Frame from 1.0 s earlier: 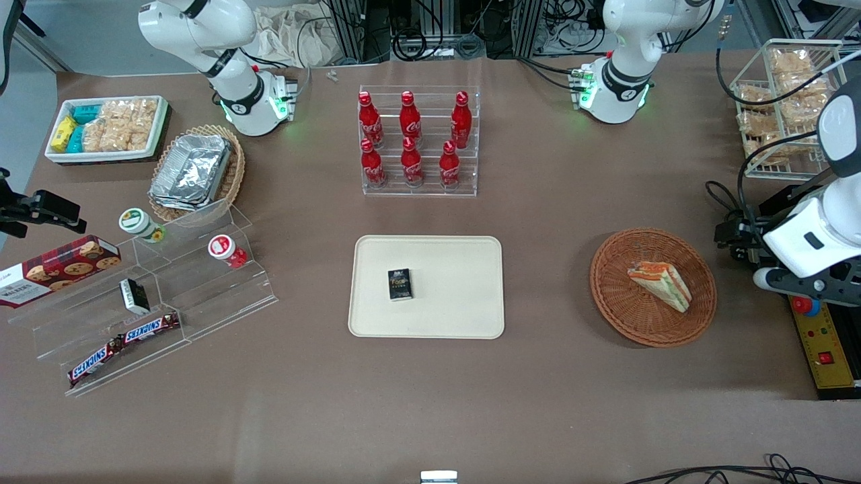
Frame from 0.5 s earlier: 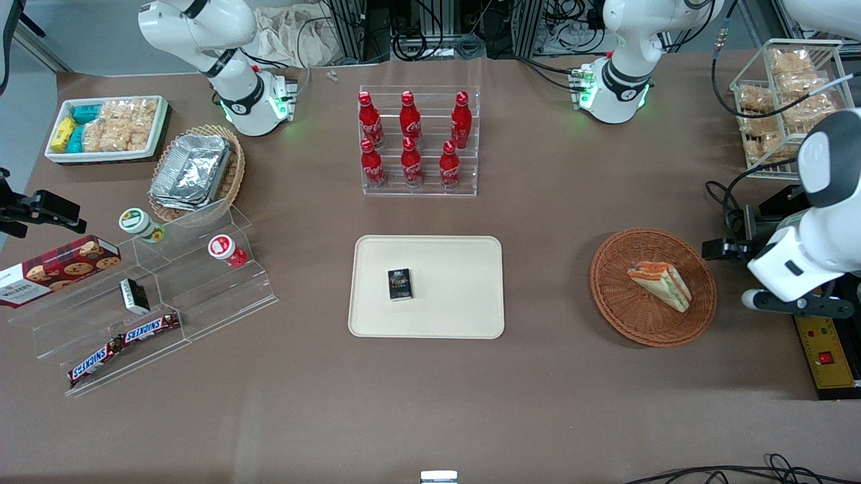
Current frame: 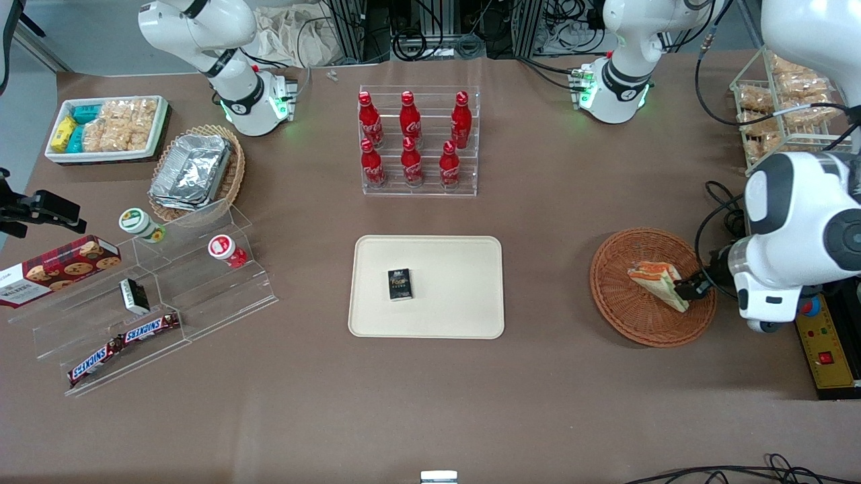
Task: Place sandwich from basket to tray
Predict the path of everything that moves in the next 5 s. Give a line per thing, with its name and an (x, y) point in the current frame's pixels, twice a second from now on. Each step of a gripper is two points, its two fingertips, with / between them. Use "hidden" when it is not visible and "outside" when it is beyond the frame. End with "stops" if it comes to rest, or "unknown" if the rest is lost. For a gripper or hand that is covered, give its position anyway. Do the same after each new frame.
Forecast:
wrapped triangular sandwich: (662, 284) (662, 284) (662, 284) (662, 284) (662, 284) (657, 285) (645, 287) (633, 290) hidden hidden hidden
gripper: (684, 292)/(715, 264) (673, 303)/(691, 268) (659, 307)/(674, 273) (663, 308)/(678, 274) (664, 298)/(680, 264) (659, 299)/(672, 268) (670, 296)/(675, 284) (647, 291)/(652, 285) (502, 264)/(510, 262) (476, 277)/(483, 277) (470, 285)/(496, 281)

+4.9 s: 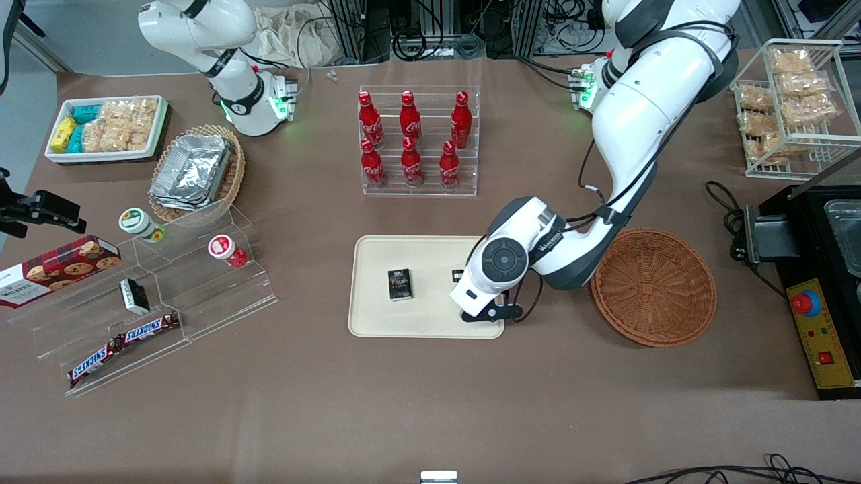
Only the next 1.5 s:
gripper: (470, 282)/(488, 280) (508, 283)/(549, 272) (573, 261)/(618, 250) (644, 220)/(695, 219)

